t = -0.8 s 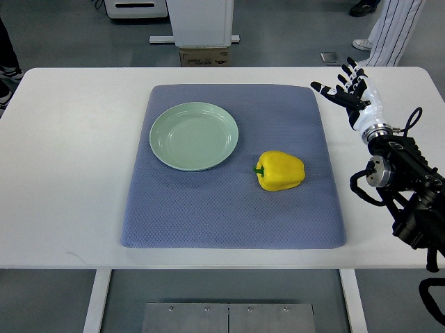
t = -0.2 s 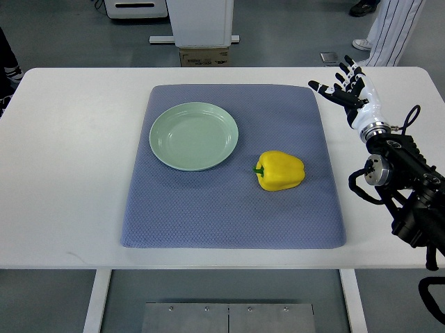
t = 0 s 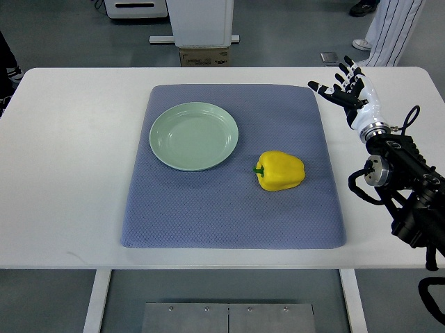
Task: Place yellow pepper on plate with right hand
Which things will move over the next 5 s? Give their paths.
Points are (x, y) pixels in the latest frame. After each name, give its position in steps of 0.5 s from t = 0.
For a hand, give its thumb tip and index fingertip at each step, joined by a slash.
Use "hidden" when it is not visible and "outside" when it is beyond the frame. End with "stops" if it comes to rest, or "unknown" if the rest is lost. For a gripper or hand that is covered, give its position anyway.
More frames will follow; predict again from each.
five-fingered robot hand: (309, 83)/(346, 57) (309, 82)/(346, 56) (310, 82)/(348, 56) (309, 85)/(345, 58) (303, 92)/(333, 55) (296, 104)/(315, 54) (285, 135)/(285, 71) (278, 170)/(263, 104) (280, 190)/(260, 129) (275, 193)/(257, 140) (271, 184)/(257, 145)

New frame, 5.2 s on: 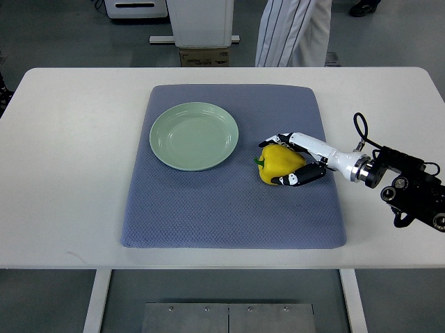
yellow bell pepper: (281, 164) (261, 123) (220, 111) (208, 111) (205, 125) (204, 140) (199, 146) (202, 147) stops
five-fingered robot hand: (271, 180)/(259, 145) (250, 139)/(240, 101) (208, 128)/(198, 90) (195, 127)/(187, 91) (193, 142)/(183, 105) (193, 155)/(182, 117) (196, 155)/(184, 98) (198, 138)/(199, 78) (238, 104)/(258, 55) (281, 89)/(310, 57) (317, 82)/(353, 65)

